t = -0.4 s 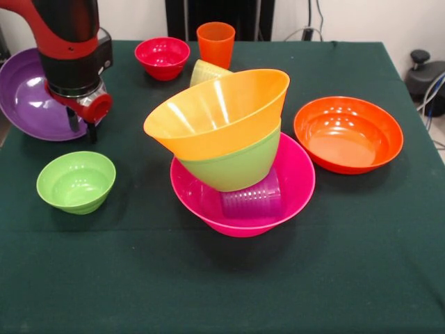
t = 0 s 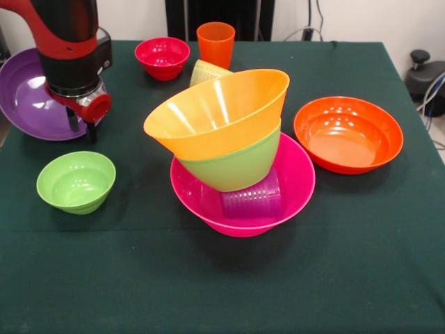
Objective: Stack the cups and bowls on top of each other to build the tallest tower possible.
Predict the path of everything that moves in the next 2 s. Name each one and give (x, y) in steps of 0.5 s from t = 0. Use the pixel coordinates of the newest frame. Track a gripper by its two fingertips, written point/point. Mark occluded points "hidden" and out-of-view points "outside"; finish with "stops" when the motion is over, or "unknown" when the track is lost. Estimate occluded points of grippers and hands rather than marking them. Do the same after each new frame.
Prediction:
purple bowl: (51, 95) (47, 94) (38, 97) (29, 96) (33, 104)
robot gripper: (75, 130)/(93, 142) (74, 129)/(90, 139) (47, 99)/(56, 111) (38, 92)/(50, 102) (36, 89)/(57, 106)

